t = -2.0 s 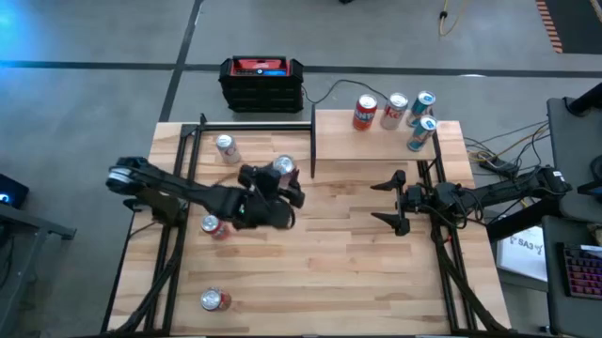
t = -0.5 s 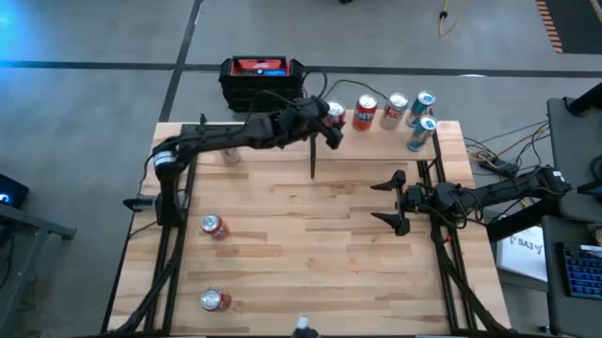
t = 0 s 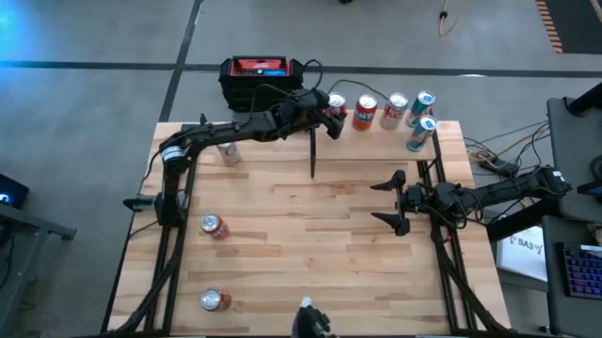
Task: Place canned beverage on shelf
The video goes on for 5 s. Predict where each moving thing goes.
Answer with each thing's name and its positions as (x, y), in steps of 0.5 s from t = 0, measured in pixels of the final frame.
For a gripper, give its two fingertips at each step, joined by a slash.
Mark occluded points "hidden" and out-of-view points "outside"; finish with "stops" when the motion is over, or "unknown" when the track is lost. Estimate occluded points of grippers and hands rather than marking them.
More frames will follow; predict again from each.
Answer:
robot's left gripper: (332, 100)/(345, 111) (331, 99)/(343, 109) (330, 98)/(342, 108) (333, 99)/(345, 109) (331, 99)/(345, 111) (332, 100)/(345, 112) (326, 101)/(343, 116) (302, 129)/(324, 142) (256, 165)/(282, 170) (241, 166)/(267, 168) (228, 149)/(253, 150)

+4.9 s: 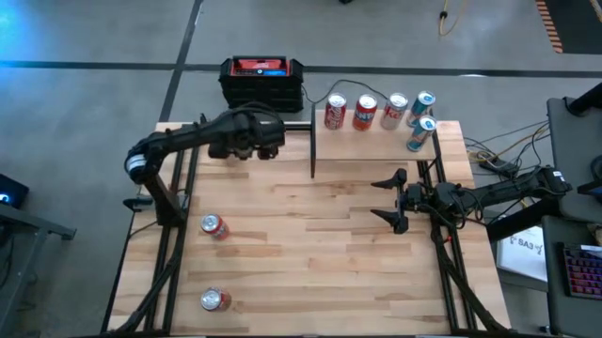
silver soda can: (228, 149) (228, 149) (228, 149) (228, 149) (233, 153) (262, 174) (303, 193) hidden hidden hidden hidden
robot's left gripper: (232, 152)/(257, 153) (217, 147)/(241, 145) (216, 150)/(238, 145) (216, 149)/(237, 142) (223, 151)/(238, 146) (252, 171)/(268, 170) (282, 190)/(299, 194) (314, 195)/(328, 204) (322, 193)/(332, 207) (327, 195)/(327, 215) (323, 192)/(323, 211)

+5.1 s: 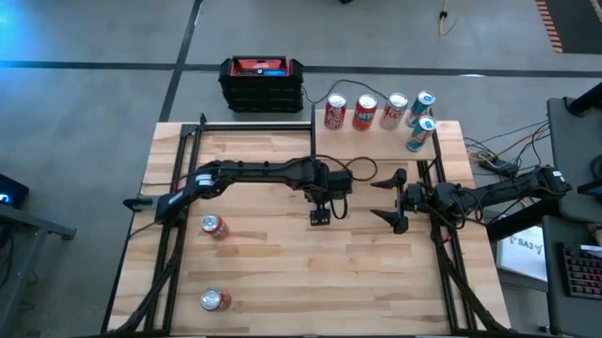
red soda can: (214, 227) (214, 227) (214, 227) (214, 227) hidden hidden hidden (217, 225) (232, 221) (255, 214) (279, 206)
robot's left gripper: (322, 191)/(323, 211) (316, 196)/(322, 220) (289, 180)/(305, 201) (237, 204)/(260, 215) (212, 227)/(239, 223) (204, 235)/(231, 227) (201, 231)/(226, 222) (207, 230)/(229, 221) (218, 223)/(236, 219) (253, 201)/(270, 203) (276, 198)/(292, 205)

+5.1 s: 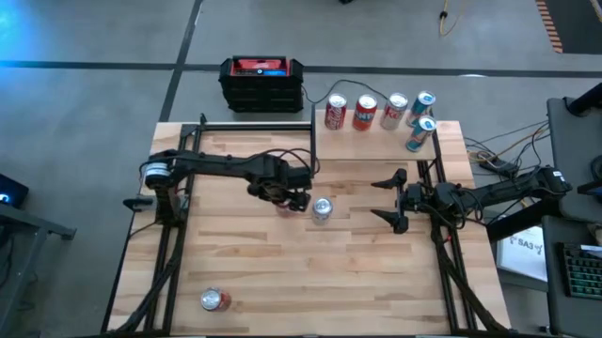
red soda can with black lettering: (215, 300) (215, 300) (215, 300) (215, 300) (215, 300) hidden hidden hidden hidden (245, 268) (259, 263)
robot's left gripper: (278, 199)/(294, 204) (278, 205)/(294, 211) (274, 204)/(294, 212) (260, 198)/(283, 210) (218, 269)/(248, 267) (204, 316)/(232, 299) (204, 314)/(227, 296) (208, 305)/(223, 293) (211, 291)/(229, 287) (236, 263)/(250, 273) (256, 254)/(264, 268)

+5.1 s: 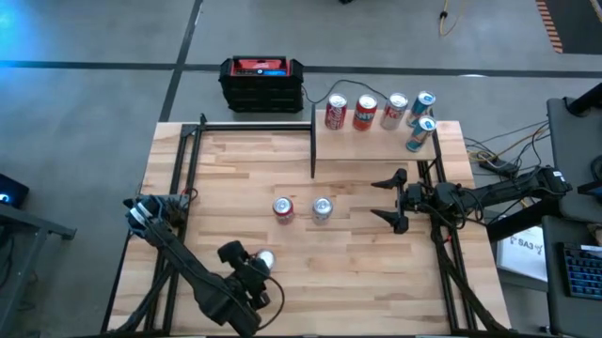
red soda can with black lettering: (262, 262) (275, 260) (286, 259) (286, 259) (287, 260) (290, 261) (293, 262) (297, 260) (302, 255) (308, 250) (303, 249)
robot's left gripper: (258, 254)/(266, 268) (261, 257)/(265, 265) (260, 255)/(271, 270) (281, 252)/(282, 277) (294, 248)/(292, 272) (298, 252)/(296, 275) (301, 253)/(300, 270) (316, 252)/(316, 271) (327, 243)/(331, 263) (318, 239)/(321, 257) (313, 238)/(316, 257)

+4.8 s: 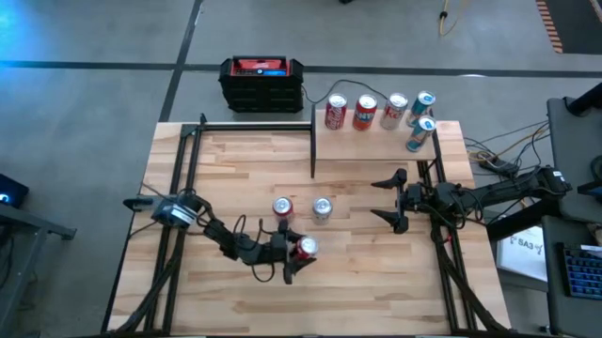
robot's left gripper: (314, 239)/(316, 257) (312, 239)/(315, 257) (312, 239)/(315, 259) (304, 234)/(311, 258) (283, 239)/(295, 263) (274, 224)/(291, 249) (301, 209)/(325, 236) (306, 189)/(321, 218) (265, 177)/(278, 202) (245, 173)/(256, 196) (233, 171)/(243, 191)

